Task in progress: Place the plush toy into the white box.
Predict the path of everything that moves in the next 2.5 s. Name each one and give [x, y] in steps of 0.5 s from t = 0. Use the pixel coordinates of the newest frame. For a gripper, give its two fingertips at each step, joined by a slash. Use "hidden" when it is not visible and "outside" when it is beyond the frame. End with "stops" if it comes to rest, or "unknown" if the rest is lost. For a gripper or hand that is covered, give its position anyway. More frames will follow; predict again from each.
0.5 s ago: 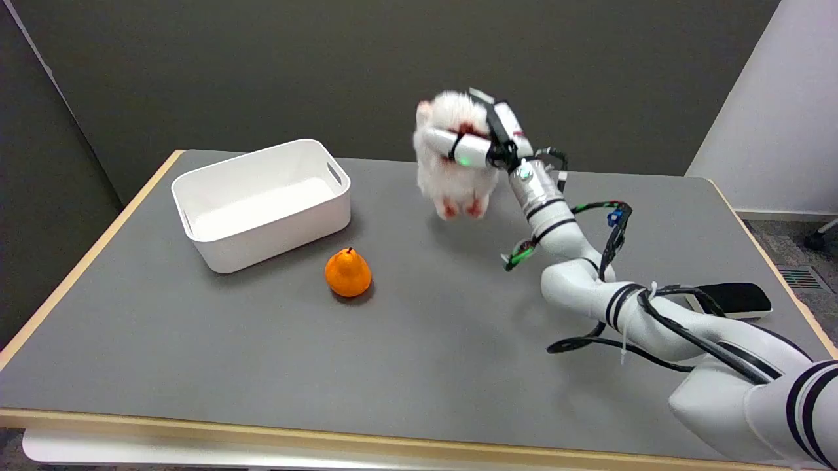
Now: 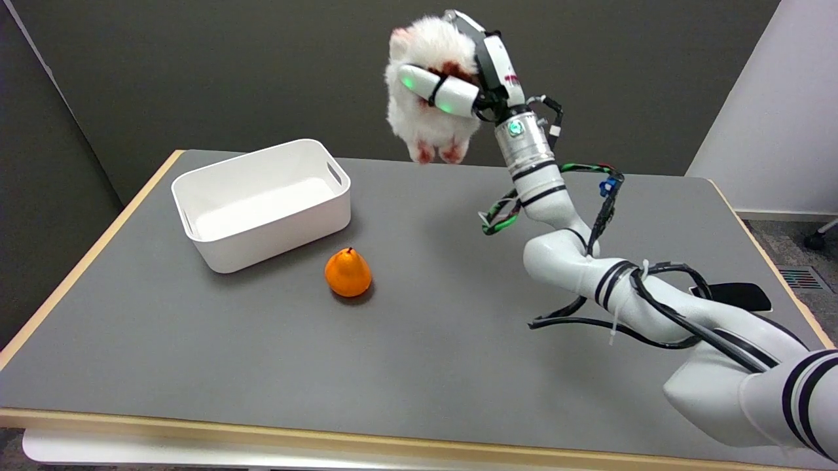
white plush toy with red patches: [433, 89] [379, 112] [325, 136] [287, 161] [282, 175] [292, 181]
white robot gripper: [401, 73]/[448, 13] [341, 95]/[388, 39] [281, 117]/[328, 65] [244, 117]/[287, 69] [251, 93]/[294, 45] [275, 63]/[324, 13]

